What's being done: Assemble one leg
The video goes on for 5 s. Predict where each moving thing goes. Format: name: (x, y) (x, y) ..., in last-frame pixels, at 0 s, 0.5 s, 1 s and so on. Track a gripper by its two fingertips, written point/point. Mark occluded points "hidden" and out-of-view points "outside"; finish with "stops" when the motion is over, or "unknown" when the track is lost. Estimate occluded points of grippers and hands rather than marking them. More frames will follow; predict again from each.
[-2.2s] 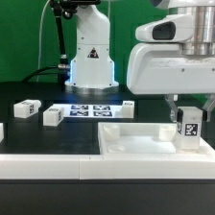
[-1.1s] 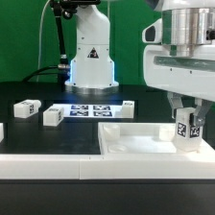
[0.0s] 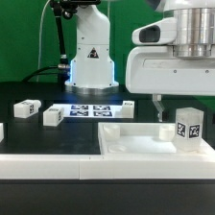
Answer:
gripper: (169, 121)/(212, 123) (173, 121)/(213, 120) (182, 121)/(201, 121) (178, 121)/(197, 122) (179, 121)/(195, 124) (180, 120)/(190, 124) (177, 119)/(196, 126) (172, 120)/(209, 126) (176, 119)/outside (174, 122)/(213, 120) (177, 123)/(208, 120)

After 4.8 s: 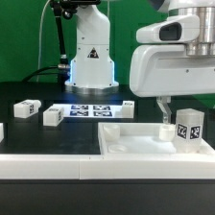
white table leg with tags: (189, 131) (190, 131) (188, 130) (189, 130) (189, 131) (190, 131) (190, 131) (190, 131) (190, 131) (190, 131) (181, 131)
white square tabletop: (154, 142) (154, 142) (153, 142) (153, 142) (154, 142) (154, 142) (154, 142) (154, 142) (154, 142) (153, 142) (146, 140)
gripper: (174, 123)/(211, 120) (183, 122)/(201, 121) (181, 120)/(200, 121) (181, 120)/(197, 123) (184, 119)/(195, 123) (178, 118)/(203, 126) (172, 120)/(212, 125) (167, 122)/(209, 124) (172, 122)/(212, 122) (182, 122)/(201, 122) (174, 121)/(193, 123)

